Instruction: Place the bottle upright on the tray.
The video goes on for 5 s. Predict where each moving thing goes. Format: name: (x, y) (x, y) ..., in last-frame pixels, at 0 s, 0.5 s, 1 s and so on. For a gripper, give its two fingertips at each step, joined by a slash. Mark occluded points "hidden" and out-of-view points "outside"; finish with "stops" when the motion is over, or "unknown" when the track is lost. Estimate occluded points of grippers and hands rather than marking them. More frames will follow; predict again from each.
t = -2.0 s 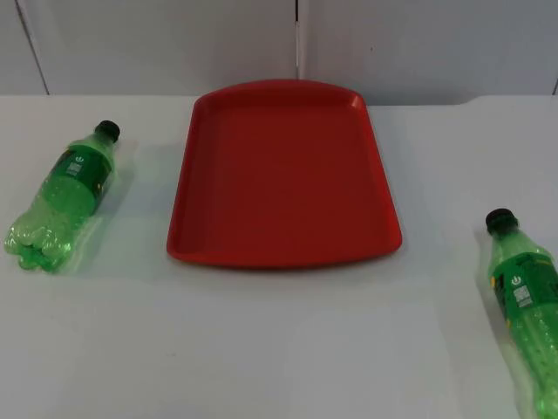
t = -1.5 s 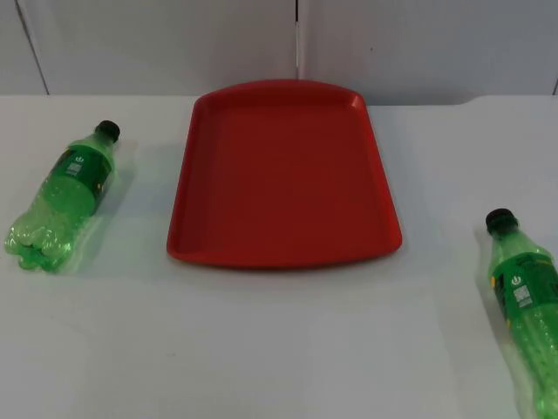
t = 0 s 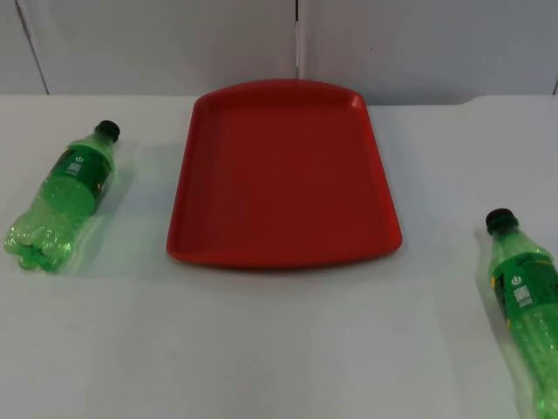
robot's left gripper: outside outside outside outside outside outside (19, 72)/(79, 75) (34, 107)/(94, 112) (51, 155)/(108, 157) (62, 178)/(117, 181) (65, 180)/(120, 183)

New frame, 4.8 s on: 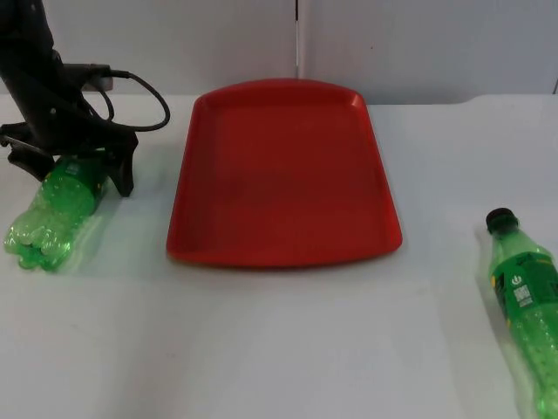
green plastic bottle: (65, 199) (65, 199) (66, 197) (71, 137) (93, 45) hidden hidden hidden (256, 13) (259, 38) (263, 66)
robot's left gripper: (65, 183)/(119, 186) (71, 181)/(113, 184) (76, 183)/(109, 184) (80, 128)/(114, 126) outside outside outside outside outside outside (250, 26)/(284, 27)

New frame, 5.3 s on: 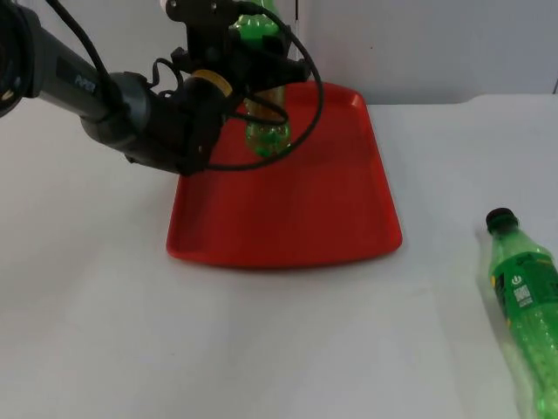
robot's left gripper: (252, 31)/(285, 33) (257, 31)/(290, 36) (257, 40)/(290, 45) (261, 42)/(294, 48) (258, 57)/(301, 63) (257, 57)/(301, 64) (258, 60)/(315, 73) (254, 59)/(312, 72) (242, 62)/(301, 74) (226, 84)/(285, 97) (199, 81)/(264, 95)

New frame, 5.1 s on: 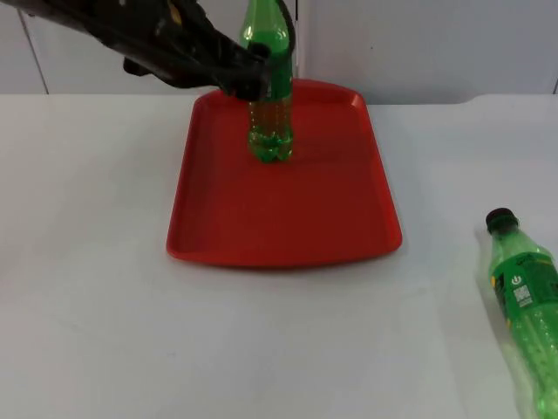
robot's left gripper: (189, 67)/(257, 81) (142, 16)/(223, 29) outside outside outside outside outside outside outside stops

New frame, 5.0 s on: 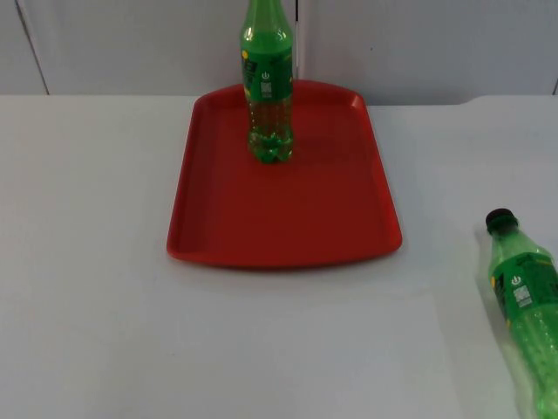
robot's right gripper: outside outside outside outside outside (494, 215)/outside (474, 236)/outside (488, 252)/outside (488, 290)/outside (488, 303)/outside (479, 297)/outside

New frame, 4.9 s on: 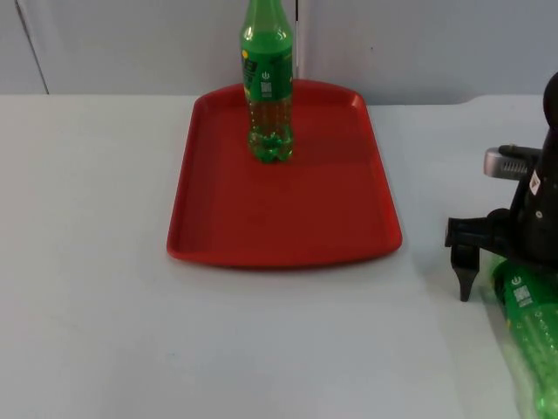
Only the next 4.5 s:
green plastic bottle: (534, 314) (534, 315) (537, 307) (547, 228) (548, 45) (521, 10) (451, 15) (376, 37) (327, 52) (298, 84)
robot's right gripper: (478, 297)/outside (495, 301)/(547, 310) (495, 298)/(547, 308) (500, 205)/(553, 213) outside outside outside outside outside (261, 48)/(293, 39)

